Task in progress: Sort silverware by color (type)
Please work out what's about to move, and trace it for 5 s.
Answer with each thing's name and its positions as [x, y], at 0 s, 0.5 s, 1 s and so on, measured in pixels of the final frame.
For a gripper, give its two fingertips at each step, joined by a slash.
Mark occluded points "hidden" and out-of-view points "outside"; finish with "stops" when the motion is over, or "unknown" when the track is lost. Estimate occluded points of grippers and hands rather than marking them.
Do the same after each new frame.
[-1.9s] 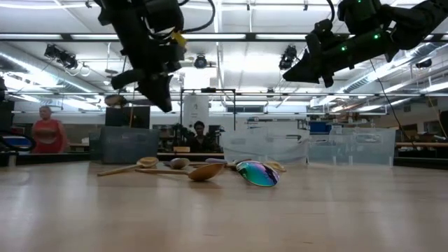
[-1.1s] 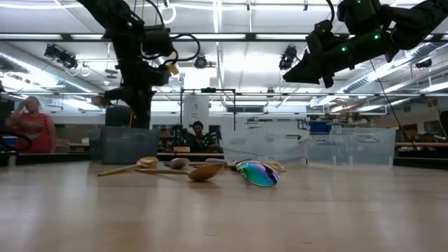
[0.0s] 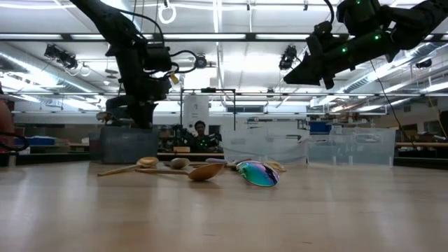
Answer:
gray plastic spoon: [122, 124] [125, 137] hidden hidden hidden hidden hidden hidden hidden hidden hidden
robot's left gripper: [149, 132]/[148, 132] [145, 145]/[144, 145] [146, 145]/[144, 145] [147, 144]/[142, 146] [146, 136]/[141, 139] [153, 116]/[149, 119] [172, 122]/[166, 125] [173, 144]/[166, 147] [183, 143]/[176, 145] [175, 162]/[168, 164] [168, 167]/[161, 168]

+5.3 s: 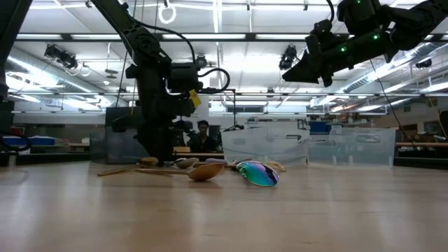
gray plastic spoon: [174, 163] [174, 163] [171, 162] [171, 153] [170, 135] [161, 134] [152, 132] [148, 123] [151, 104] [152, 88] [135, 105]
robot's left gripper: [163, 167]/[157, 168] [159, 169]/[152, 169] [156, 169]/[154, 169] [160, 149]/[157, 149] [160, 137]/[157, 136] [148, 136]/[145, 135] [138, 134]/[135, 133] [146, 117]/[143, 116] [150, 100]/[148, 99] [143, 89]/[141, 88] [124, 104]/[123, 103]

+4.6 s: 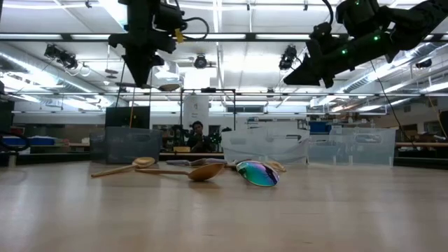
gray plastic spoon: [150, 87] [132, 109] [132, 112] [130, 111] [138, 100] [146, 97] [142, 113] [136, 120] [132, 127] [130, 138] hidden
robot's left gripper: [142, 88]/[140, 87] [122, 107]/[120, 107] [124, 110]/[123, 110] [120, 109]/[119, 109] [132, 99]/[131, 100] [142, 97]/[140, 98] [139, 112]/[137, 113] [133, 119]/[131, 120] [131, 129]/[129, 130] [128, 139]/[123, 141] [132, 131]/[125, 134]

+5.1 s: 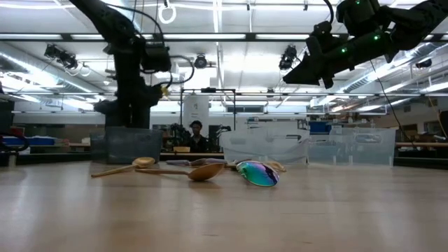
robot's left gripper: [138, 124]/[131, 128] [169, 105]/[164, 109] [175, 105]/[171, 107] [181, 102]/[180, 102] [200, 91]/[202, 89] [214, 89]/[218, 88] [207, 91]/[212, 90] [195, 135]/[198, 137] [185, 145]/[185, 148] [186, 155]/[184, 159] [171, 163]/[168, 163]

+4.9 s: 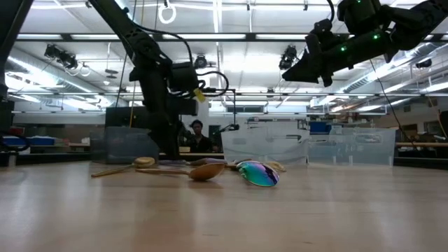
gray plastic spoon: [188, 162] [182, 163] [182, 163] [181, 153] [182, 126] [184, 76] [173, 64] [159, 61] [144, 59] [128, 93] [120, 109]
robot's left gripper: [177, 160]/[174, 160] [169, 170]/[164, 171] [167, 171]/[165, 172] [168, 163]/[166, 164] [175, 133]/[174, 133] [181, 78]/[180, 78] [176, 45]/[175, 45] [153, 48]/[153, 47] [138, 62]/[137, 62] [121, 95]/[120, 95] [107, 115]/[105, 116]

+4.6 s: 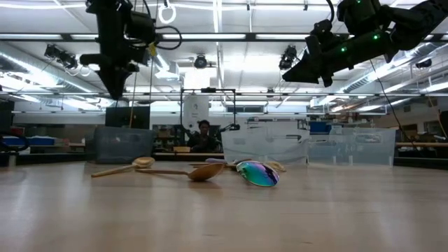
gray plastic spoon: [125, 100] [119, 111] [114, 122] [115, 135] [122, 142] [128, 144] [132, 146] [136, 148] [137, 148] hidden hidden
dark gray plastic bin: [120, 145] [120, 145] [120, 145] [120, 145] [121, 145] [125, 145] [129, 145] [133, 145] stops
robot's left gripper: [118, 99]/[116, 100] [106, 117]/[104, 118] [106, 123]/[104, 123] [107, 134]/[105, 135] [120, 140]/[117, 141] [126, 143]/[123, 144] [133, 145]/[130, 146] [134, 147]/[131, 147] [137, 146]/[128, 149] [131, 143]/[122, 146] [117, 133]/[107, 137]

